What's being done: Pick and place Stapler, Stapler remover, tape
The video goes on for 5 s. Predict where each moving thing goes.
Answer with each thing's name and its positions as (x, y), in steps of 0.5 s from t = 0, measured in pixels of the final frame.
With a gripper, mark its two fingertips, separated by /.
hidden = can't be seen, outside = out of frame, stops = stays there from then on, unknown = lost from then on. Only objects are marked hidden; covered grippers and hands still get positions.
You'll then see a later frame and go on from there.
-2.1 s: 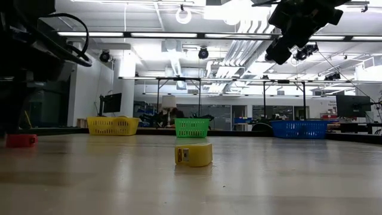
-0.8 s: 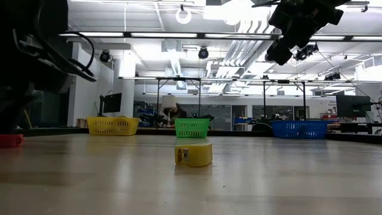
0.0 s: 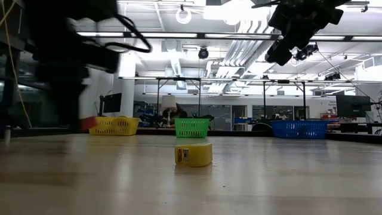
small red stapler: (85, 124) (141, 115) hidden hidden hidden hidden hidden hidden hidden hidden hidden
robot's left gripper: (77, 127)/(76, 129) (158, 114)/(162, 114) (169, 102)/(171, 100) (182, 111)/(185, 110) (186, 109)/(192, 107) (184, 112)/(191, 109) (180, 114)/(188, 110) (171, 107)/(182, 102) (155, 94)/(167, 85) (194, 73)/(206, 58) (192, 71)/(204, 54)
robot's right gripper: (275, 51)/(268, 60) (274, 56)/(268, 64) (273, 60)/(268, 67) (268, 61)/(265, 68) (270, 62)/(267, 69) (272, 63)/(269, 70) (277, 65)/(273, 72) stops

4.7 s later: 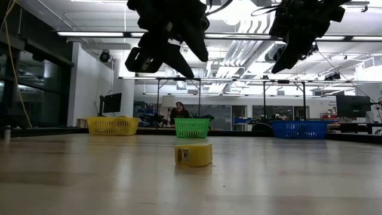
small yellow stapler: (193, 155) (193, 155) (193, 155) (193, 155) (193, 155) (193, 155) (193, 155) (192, 154) (190, 154) (189, 153) (188, 147)
robot's left gripper: (193, 74)/(205, 59) (190, 69)/(202, 52) (185, 82)/(207, 51) (186, 103)/(208, 75) (191, 112)/(215, 97) (192, 116)/(217, 104) (199, 142)/(233, 127) (181, 158)/(205, 155) (174, 159)/(186, 163) (180, 156)/(181, 163) (180, 158)/(180, 161)
robot's right gripper: (277, 65)/(272, 72) (278, 65)/(273, 72) (278, 65)/(273, 72) (278, 65)/(273, 72) (278, 65)/(273, 72) (278, 67)/(273, 75) (278, 68)/(273, 75) (284, 70)/(279, 77) (287, 70)/(281, 78) (287, 70)/(281, 78) (284, 69)/(278, 77)

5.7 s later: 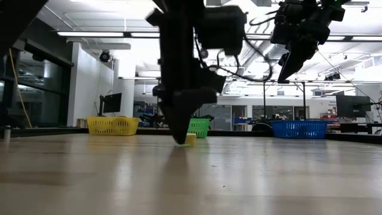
small yellow stapler: (186, 139) (185, 128) (184, 117) hidden hidden hidden hidden hidden hidden hidden hidden
robot's left gripper: (177, 141)/(178, 143) (193, 110)/(196, 110) (181, 110)/(183, 110) (185, 116)/(188, 116) (186, 116)/(199, 113) (192, 91)/(203, 88) (190, 52)/(198, 46) (168, 43)/(175, 35) (120, 41)/(127, 28) (90, 53)/(96, 38) (93, 63)/(99, 49)
robot's right gripper: (283, 75)/(279, 81) (283, 76)/(279, 81) (282, 76)/(279, 81) (279, 77)/(278, 82) (280, 77)/(280, 82) (271, 73)/(274, 80) (254, 62)/(258, 70) (268, 25)/(269, 36) (270, 3)/(268, 17) (287, 12)/(283, 25) (297, 18)/(293, 30)

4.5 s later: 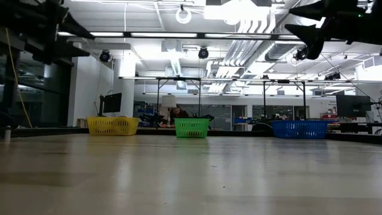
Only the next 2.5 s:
robot's left gripper: (90, 53)/(96, 38) (93, 63)/(99, 49) (100, 76)/(106, 62) (101, 79)/(107, 65) (103, 77)/(106, 68) (104, 76)/(107, 67)
robot's right gripper: (287, 12)/(283, 25) (297, 18)/(293, 30) (291, 37)/(289, 48) (291, 57)/(288, 67) (291, 63)/(289, 72) (291, 62)/(289, 71)

